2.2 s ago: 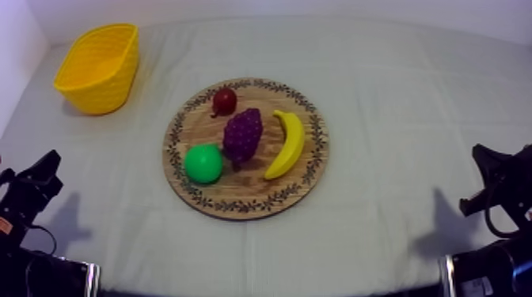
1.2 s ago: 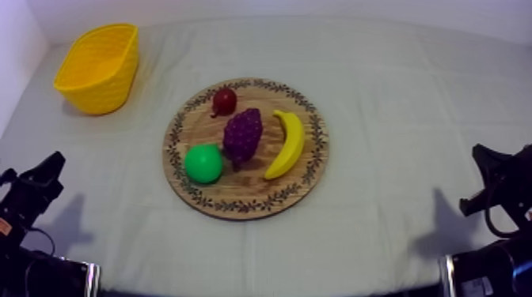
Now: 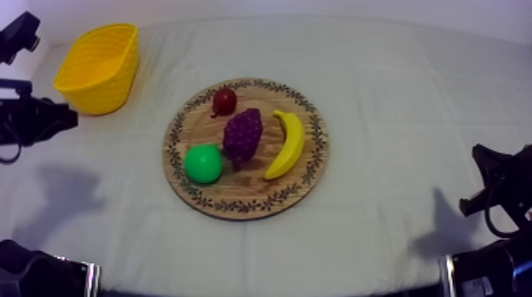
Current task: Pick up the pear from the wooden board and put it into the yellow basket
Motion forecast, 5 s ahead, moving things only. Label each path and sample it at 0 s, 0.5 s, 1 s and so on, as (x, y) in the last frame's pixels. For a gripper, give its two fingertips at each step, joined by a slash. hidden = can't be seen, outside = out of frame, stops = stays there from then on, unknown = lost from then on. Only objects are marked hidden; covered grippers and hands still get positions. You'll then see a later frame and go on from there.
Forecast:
robot's left gripper: (74, 127)/(74, 127) (97, 97)/(97, 97) (163, 92)/(163, 92) (182, 86)/(182, 86) (177, 89)/(189, 89) (167, 90)/(199, 89) (153, 99)/(212, 98) (160, 123)/(216, 128) (169, 153)/(221, 163) (180, 160)/(226, 171) (184, 160)/(219, 170)

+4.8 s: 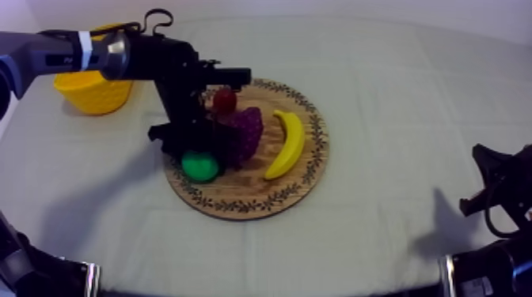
green toy pear: (200, 163) (199, 140) (181, 103) (162, 66) (139, 49) (114, 47) (89, 45) (88, 51) (103, 62) (112, 71) (110, 70)
robot's left gripper: (184, 162)/(219, 172) (184, 141)/(220, 149) (165, 84)/(204, 87) (156, 71)/(193, 74) (110, 46)/(143, 44) (56, 44)/(85, 36) (62, 48)/(91, 40) (84, 65)/(111, 59) (94, 74)/(122, 66) (86, 78)/(124, 65) (85, 78)/(123, 66)

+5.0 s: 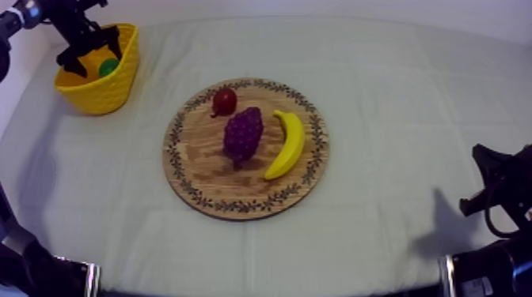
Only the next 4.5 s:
robot's left gripper: (85, 78)/(123, 66) (75, 67)/(115, 54) (53, 51)/(95, 36) (36, 55)/(80, 38) (21, 75)/(66, 58) (19, 106)/(51, 97) (34, 132)/(53, 127) (48, 151)/(51, 150) (54, 162)/(54, 162) (49, 160)/(49, 160)

